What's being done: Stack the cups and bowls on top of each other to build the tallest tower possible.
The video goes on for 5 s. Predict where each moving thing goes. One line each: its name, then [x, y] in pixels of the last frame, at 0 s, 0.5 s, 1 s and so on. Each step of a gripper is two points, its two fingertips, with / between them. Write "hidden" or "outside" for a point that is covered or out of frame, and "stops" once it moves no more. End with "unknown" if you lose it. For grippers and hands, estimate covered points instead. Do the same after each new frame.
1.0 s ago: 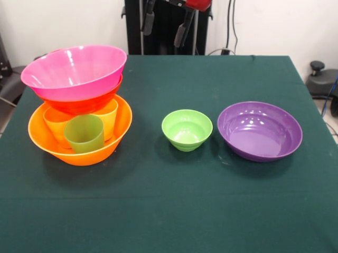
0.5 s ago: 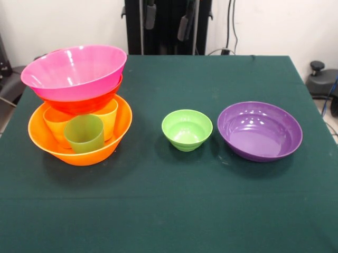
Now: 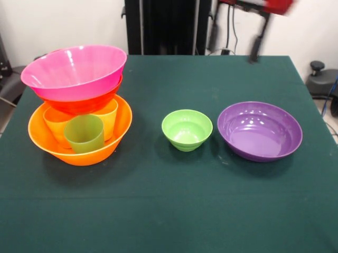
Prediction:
gripper: [254, 65]/[223, 57] [318, 127]/[285, 119] [293, 168]/[264, 158] [277, 173]/[251, 163] [315, 165]/[290, 155] [314, 156]/[291, 145] [288, 149]/[268, 137] [288, 150]/[268, 138] [298, 151]/[278, 140] [299, 150]/[279, 139] [296, 155]/[277, 143]

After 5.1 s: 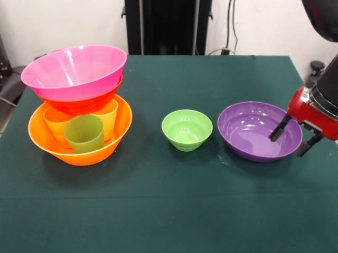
purple bowl: [260, 132] [260, 132] [259, 133] [248, 142] [251, 128] [253, 98] [240, 64] [196, 29] [154, 2] hidden hidden
small green bowl: [187, 130] [187, 130] [186, 130] [175, 131] stops
gripper: [296, 155]/[277, 144] [297, 157]/[278, 146] [291, 160]/[276, 151] [284, 157]/[284, 157] [298, 142]/[298, 142] [305, 105]/[305, 105] [298, 57]/[298, 57] [249, 7]/[249, 7] outside outside outside

